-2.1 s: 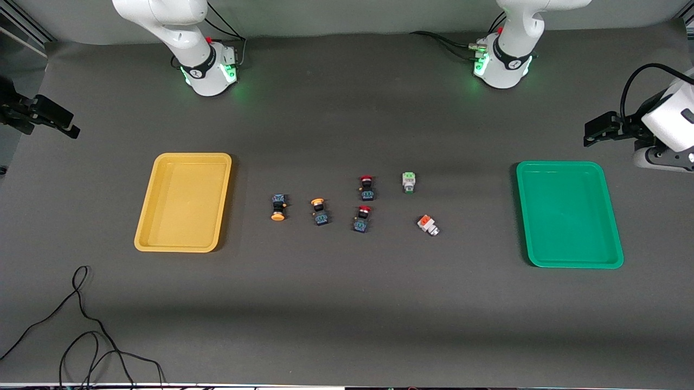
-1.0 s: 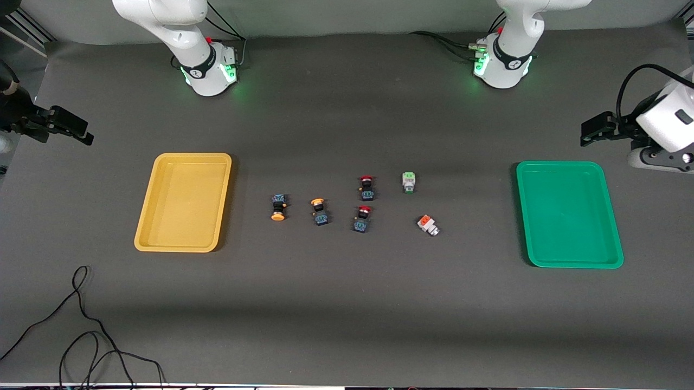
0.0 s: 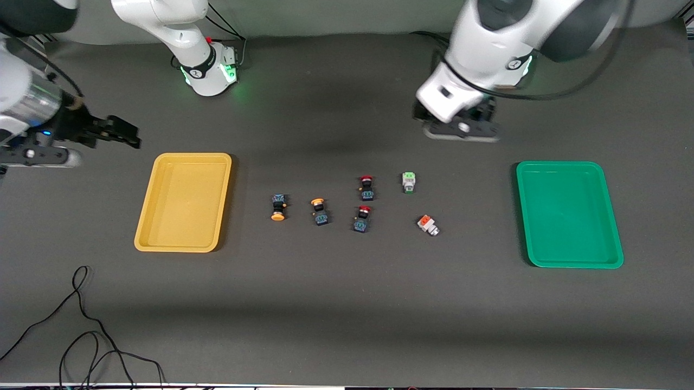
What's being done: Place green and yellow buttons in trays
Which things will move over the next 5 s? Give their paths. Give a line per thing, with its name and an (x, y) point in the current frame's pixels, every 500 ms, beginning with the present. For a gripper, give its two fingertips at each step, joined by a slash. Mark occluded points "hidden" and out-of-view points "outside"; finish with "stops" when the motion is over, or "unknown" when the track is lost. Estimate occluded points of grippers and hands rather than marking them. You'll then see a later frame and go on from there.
yellow button with black body: (279, 207) (279, 207) (279, 207) (279, 207) (268, 203) (248, 197) (201, 192) (187, 196) (196, 199) stops
white button with green top: (409, 182) (409, 182) (409, 182) hidden hidden hidden hidden (521, 184) (575, 208) (549, 215) (548, 216)
robot's left gripper: (424, 124)/(465, 126) (405, 144)/(441, 146) (403, 165)/(433, 168) (399, 176)/(427, 178) (397, 177)/(424, 179) (404, 181)/(416, 181) (418, 188)/(432, 186) (521, 180)/(537, 178) (565, 207)/(580, 207) (544, 213)/(557, 213) (570, 210)/(604, 209)
robot's right gripper: (100, 145)/(140, 145) (189, 171)/(225, 176) (247, 194)/(277, 199) (264, 203)/(291, 206) (273, 204)/(289, 206) (263, 201)/(276, 203) (191, 190)/(206, 190) (182, 196)/(195, 195) (190, 197)/(202, 197) (182, 193)/(209, 192) (211, 181)/(240, 184)

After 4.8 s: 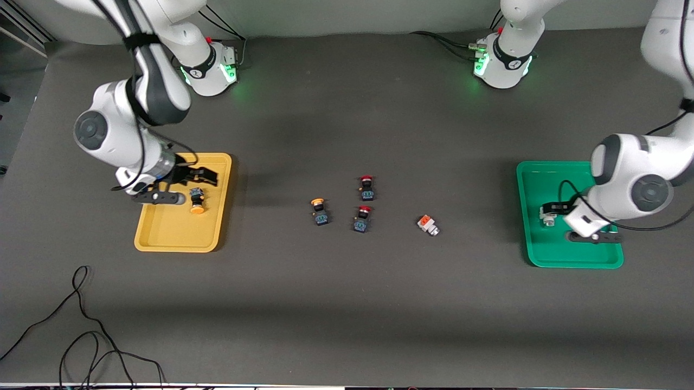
yellow button with black body: (320, 211) (320, 211) (320, 211) (320, 211) (320, 212) (243, 199) (174, 192) (145, 197) (153, 201) (158, 204) (161, 206)
white button with orange top: (428, 225) (428, 225) (428, 225) hidden (428, 225) (436, 229) (486, 221) (586, 205) (606, 207) (584, 208) (580, 209)
robot's left gripper: (548, 211)/(575, 212) (579, 211)/(618, 210) (477, 226)/(508, 214) (420, 224)/(443, 203) (423, 235)/(443, 216) (422, 231)/(432, 222) (469, 227)/(482, 220) (601, 200)/(617, 197) (589, 211)/(603, 211) (580, 208)/(604, 209) (623, 200)/(662, 200)
robot's right gripper: (187, 183)/(215, 184) (257, 188)/(287, 194) (303, 202)/(331, 208) (309, 206)/(334, 211) (317, 214)/(329, 217) (264, 202)/(278, 204) (159, 190)/(174, 190) (142, 197)/(155, 196) (145, 201)/(158, 200) (155, 204)/(167, 203) (155, 207)/(167, 205)

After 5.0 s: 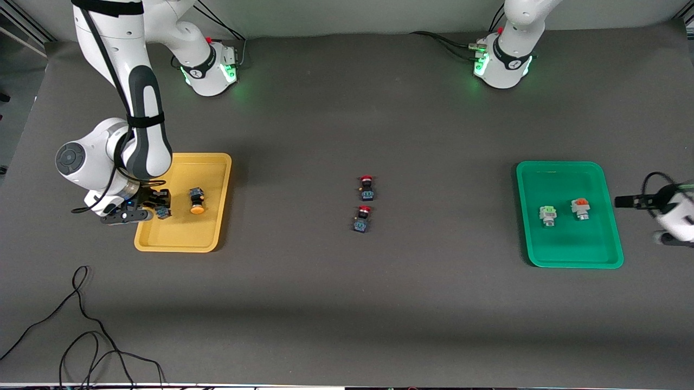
robot's left gripper: (619, 202)/(657, 203) (638, 167)/(683, 168) (601, 151)/(647, 155) (573, 145)/(619, 151) (576, 146)/(622, 151) (575, 146)/(621, 151) (576, 147)/(622, 152) stops
robot's right gripper: (155, 207)/(167, 205) (152, 207)/(170, 205) (145, 211)/(169, 207) (94, 198)/(122, 195) (43, 164)/(85, 163) (39, 159)/(84, 159) (36, 159)/(82, 159) (37, 168)/(79, 168) (24, 163)/(65, 161) (24, 160)/(65, 158) outside/(44, 139)

